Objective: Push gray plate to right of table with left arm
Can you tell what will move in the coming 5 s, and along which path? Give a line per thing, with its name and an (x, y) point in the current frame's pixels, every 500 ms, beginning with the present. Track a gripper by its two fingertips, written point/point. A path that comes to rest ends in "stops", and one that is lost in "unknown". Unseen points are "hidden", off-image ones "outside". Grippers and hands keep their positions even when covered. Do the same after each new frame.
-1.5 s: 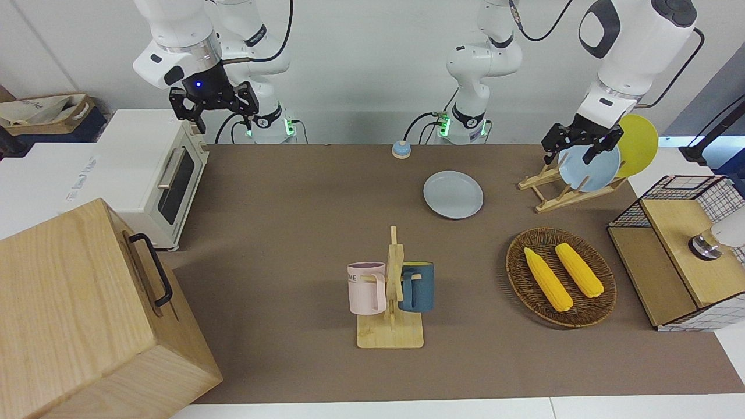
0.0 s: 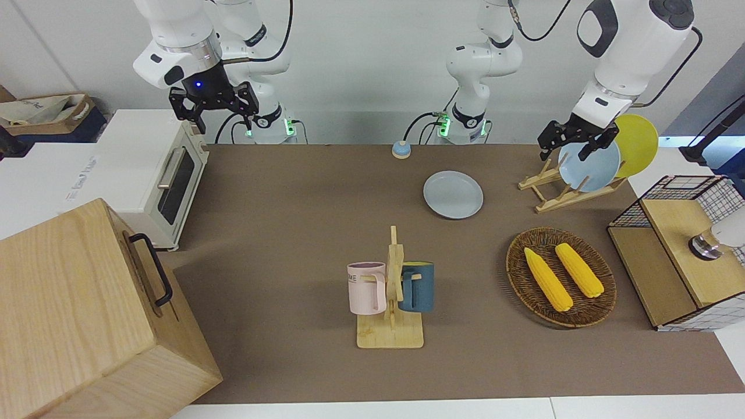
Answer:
gray plate: (453, 194) (453, 194) (453, 194) (453, 194) (453, 194) (453, 194) (453, 195) (443, 198) (415, 203) (381, 207) (353, 210)
right gripper: (542, 159)/(582, 159) (527, 162)/(563, 162) (498, 180)/(530, 180) (476, 189)/(506, 189) (471, 194)/(500, 193) (472, 198)/(491, 198) (478, 199)/(483, 199) (469, 199)/(473, 199) (441, 202)/(444, 202) (407, 206)/(410, 206) (379, 207)/(382, 207)

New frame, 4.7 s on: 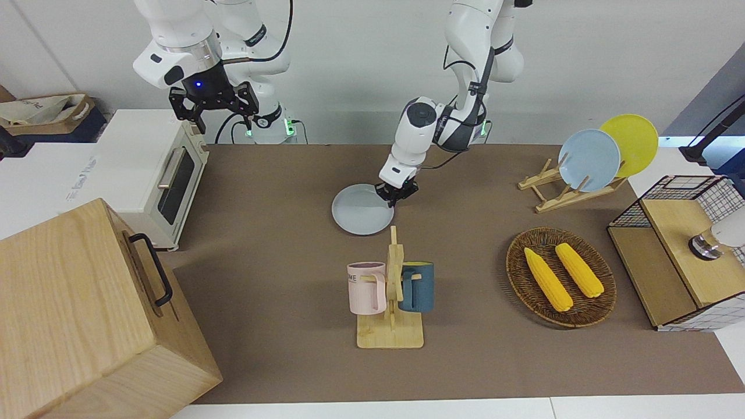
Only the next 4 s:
gray plate: (363, 210) (343, 210) (324, 206) (318, 203) stops
right gripper: (389, 207)/(392, 207) (370, 207)/(373, 207) (351, 202)/(354, 202) (345, 199)/(350, 199) (340, 200)/(354, 199) (341, 198)/(370, 196) (364, 198)/(395, 196) (421, 194)/(455, 192) (480, 185)/(516, 183)

